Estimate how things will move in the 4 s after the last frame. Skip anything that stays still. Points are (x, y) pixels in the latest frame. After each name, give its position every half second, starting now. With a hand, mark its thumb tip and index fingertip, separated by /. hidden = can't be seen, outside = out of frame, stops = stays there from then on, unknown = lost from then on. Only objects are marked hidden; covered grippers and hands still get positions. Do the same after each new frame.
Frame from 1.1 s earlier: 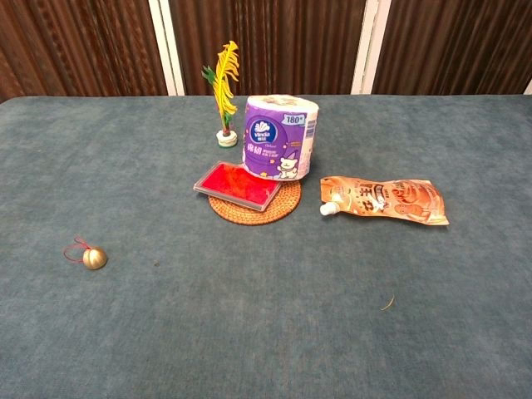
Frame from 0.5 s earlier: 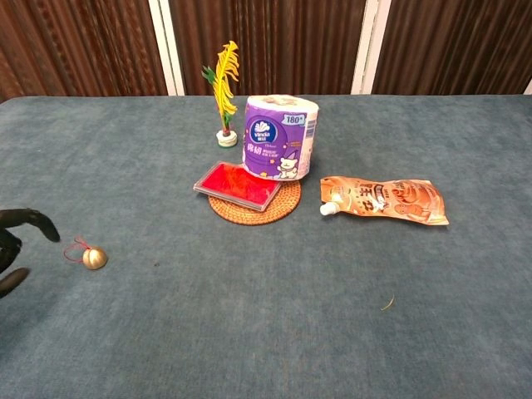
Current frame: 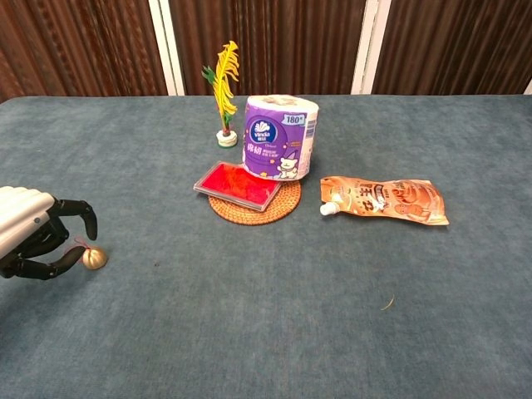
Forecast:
small brass bell with red string: (94, 257) (94, 257) (94, 257) (96, 256) (99, 254) (95, 245) (92, 232) (95, 249) (96, 252)
robot hand: (82, 249)/(93, 238) (89, 252)/(96, 244) (87, 251)/(89, 246) (89, 249)/(88, 244) (92, 247)/(92, 242) (87, 235)/(87, 230) (85, 224)/(84, 219) (88, 241)/(87, 236) (83, 247)/(114, 186)

